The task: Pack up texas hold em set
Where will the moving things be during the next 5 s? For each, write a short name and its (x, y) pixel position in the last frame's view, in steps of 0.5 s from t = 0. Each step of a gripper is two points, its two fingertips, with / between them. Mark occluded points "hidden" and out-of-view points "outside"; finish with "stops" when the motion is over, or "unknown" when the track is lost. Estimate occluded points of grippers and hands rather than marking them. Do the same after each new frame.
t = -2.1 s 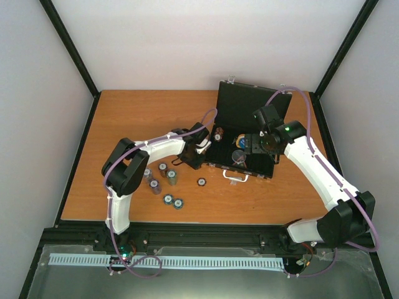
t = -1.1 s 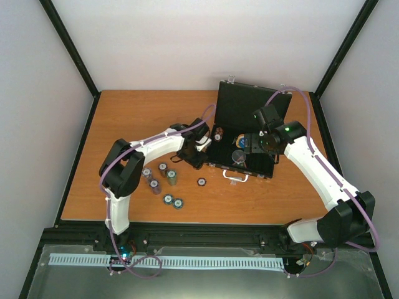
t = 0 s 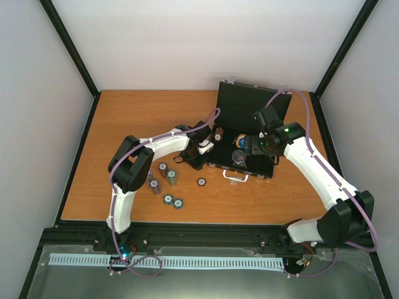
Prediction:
robot's left gripper: (196, 166)/(201, 169) (198, 167)/(198, 167) (186, 161)/(201, 172) (193, 161)/(212, 168) (193, 167)/(210, 174) (195, 167)/(208, 171) (197, 167)/(205, 170) (194, 164)/(205, 168) (187, 166)/(203, 171) (185, 168)/(202, 174) (188, 168)/(206, 175)

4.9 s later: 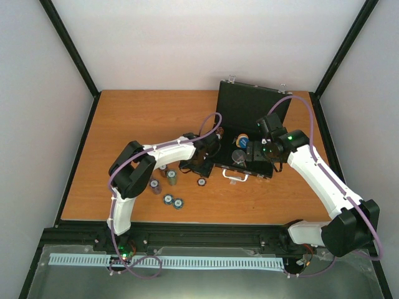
robot's left gripper: (188, 168)/(206, 175) (193, 172)/(212, 181) (200, 172)/(217, 180) (201, 172)/(216, 179) (202, 173)/(213, 178) (203, 174)/(211, 177) (197, 172)/(207, 177) (195, 171)/(211, 180) (197, 176)/(212, 183) (197, 174)/(208, 179) (199, 173)/(206, 176)

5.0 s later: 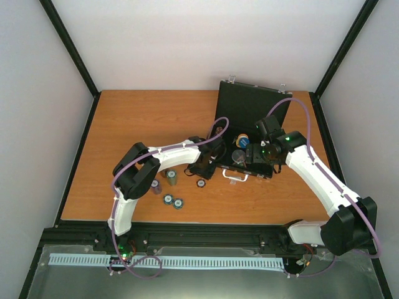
robot's left gripper: (199, 173)/(206, 176) (197, 171)/(203, 174) (191, 166)/(206, 173) (190, 167)/(207, 174) (192, 170)/(205, 176) (195, 170)/(205, 174) (195, 169)/(203, 173) (190, 169)/(198, 172) (192, 162)/(201, 166) (199, 151)/(207, 155) (208, 142)/(216, 146)
robot's right gripper: (249, 156)/(273, 158) (249, 157)/(273, 159) (249, 157)/(273, 158) (249, 157)/(273, 159) (249, 157)/(273, 159) (249, 157)/(273, 159) (249, 158)/(273, 160) (249, 158)/(273, 160) (249, 158)/(273, 160) (251, 150)/(276, 152) (258, 143)/(283, 146)

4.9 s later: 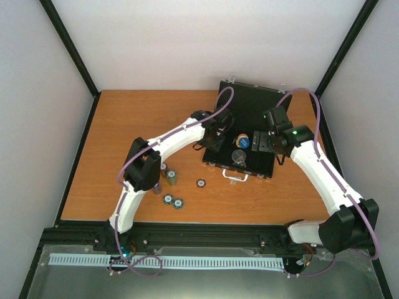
robot's left gripper: (207, 143)/(215, 147) (211, 139)/(220, 142) (213, 137)/(221, 141) (212, 134)/(222, 138) (209, 131)/(228, 138) (204, 122)/(224, 129) (189, 163)/(208, 174) (189, 179)/(207, 191) (195, 182)/(210, 191) (197, 182)/(207, 188) (198, 182)/(205, 186)
robot's right gripper: (257, 143)/(282, 146) (262, 142)/(287, 146) (262, 142)/(287, 144) (261, 143)/(286, 145) (260, 144)/(285, 146) (259, 145)/(283, 147) (259, 147)/(284, 148) (259, 149)/(284, 150) (260, 152)/(285, 154) stops

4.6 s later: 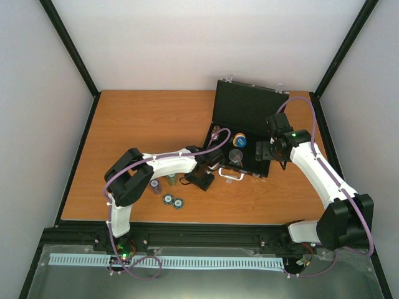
robot's left gripper: (197, 182)/(207, 188) (198, 182)/(205, 186) (197, 180)/(203, 184) (189, 170)/(207, 181) (174, 160)/(194, 169) (166, 164)/(182, 171) (169, 168)/(180, 172) (171, 168)/(179, 171) (173, 165)/(180, 168) (177, 156)/(188, 160) (168, 164)/(187, 170)

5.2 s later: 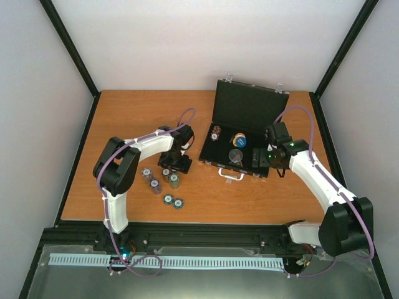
black and brown poker chip: (175, 168) (175, 168) (176, 168) (178, 163) (184, 154) (195, 145) hidden hidden hidden hidden (211, 137)
robot's left gripper: (167, 167)/(185, 172) (172, 168)/(182, 170) (173, 168)/(181, 170) (173, 162)/(181, 165) (180, 152)/(188, 154) (195, 144)/(202, 146) (209, 139)/(217, 140) (210, 142)/(218, 143) (209, 137)/(217, 139) (208, 135)/(224, 139) (206, 129)/(226, 134)

